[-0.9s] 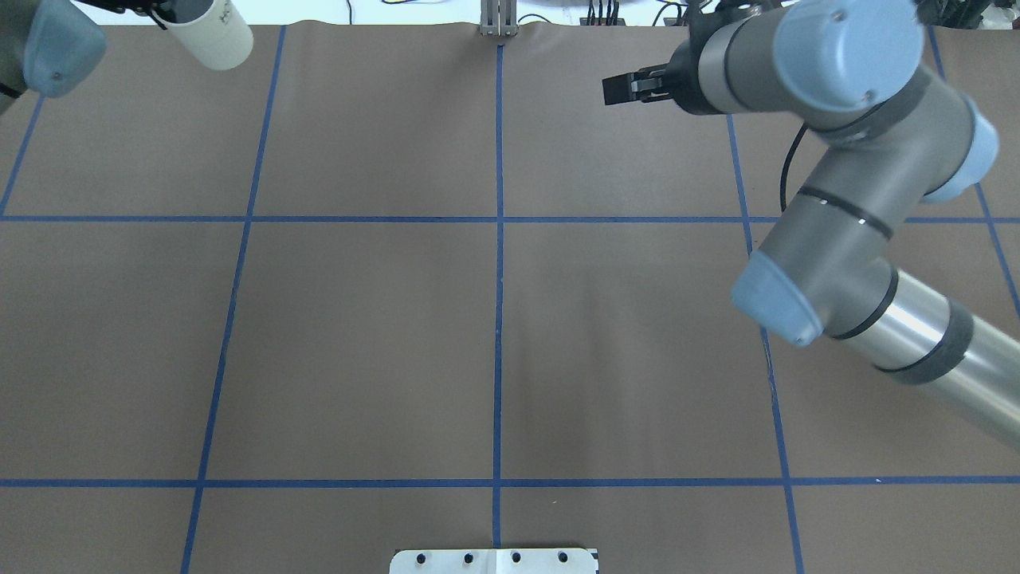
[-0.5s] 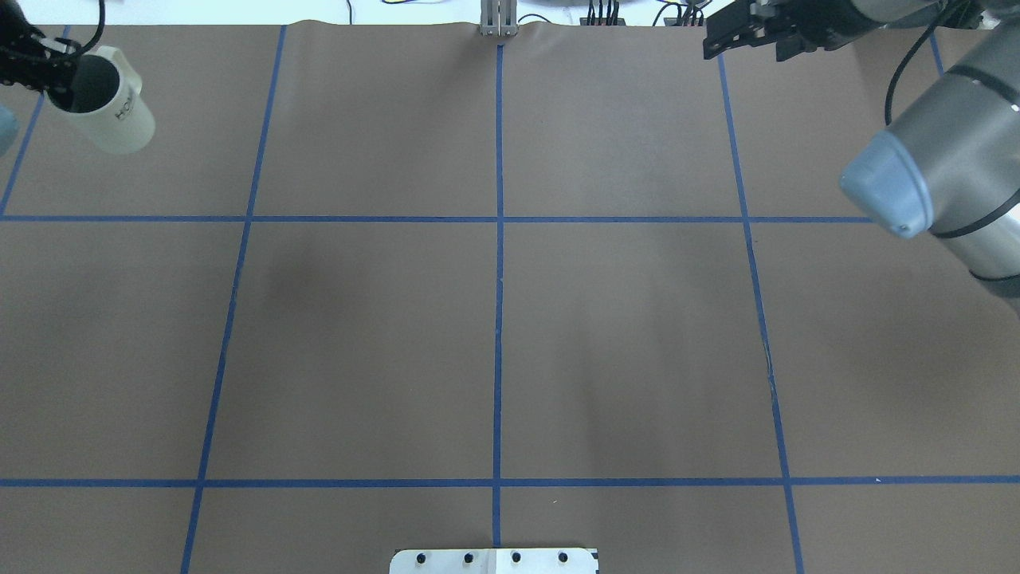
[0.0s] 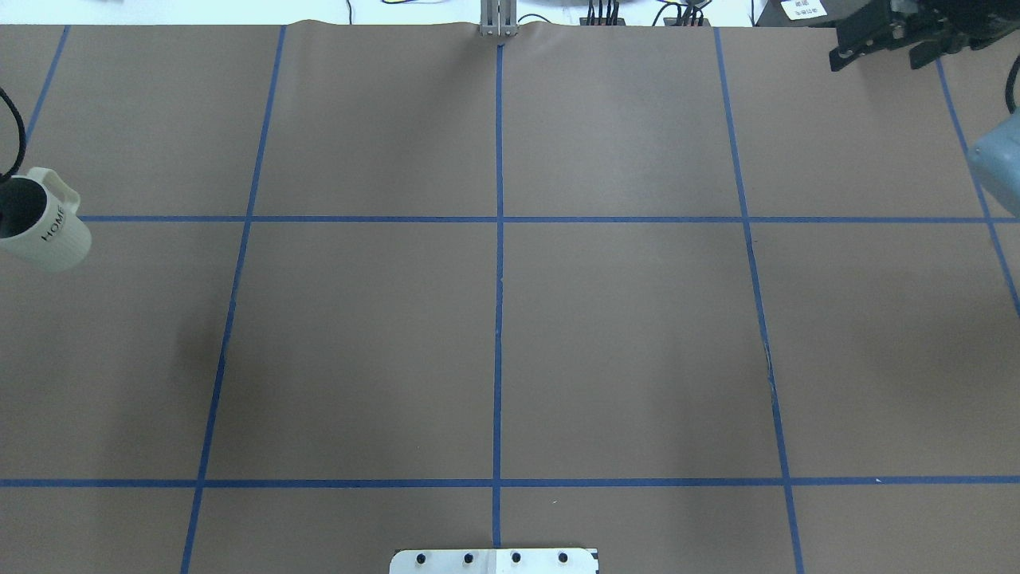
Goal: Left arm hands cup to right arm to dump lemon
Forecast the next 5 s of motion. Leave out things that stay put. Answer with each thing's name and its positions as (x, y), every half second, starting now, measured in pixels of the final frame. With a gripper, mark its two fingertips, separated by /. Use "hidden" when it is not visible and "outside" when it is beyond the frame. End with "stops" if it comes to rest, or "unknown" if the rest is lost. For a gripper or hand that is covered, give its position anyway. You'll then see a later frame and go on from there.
white mug: (40, 222) (71, 277) (92, 314) stops
robot's left gripper: outside (51, 293)/(55, 293) (56, 316)/(62, 315) (36, 307)/(85, 305) outside/(39, 225) outside outside outside outside stops
robot's right gripper: (837, 59)/(912, 57) (932, 142)/(1012, 135) (975, 187)/outside (1007, 180)/outside outside outside outside outside outside outside outside

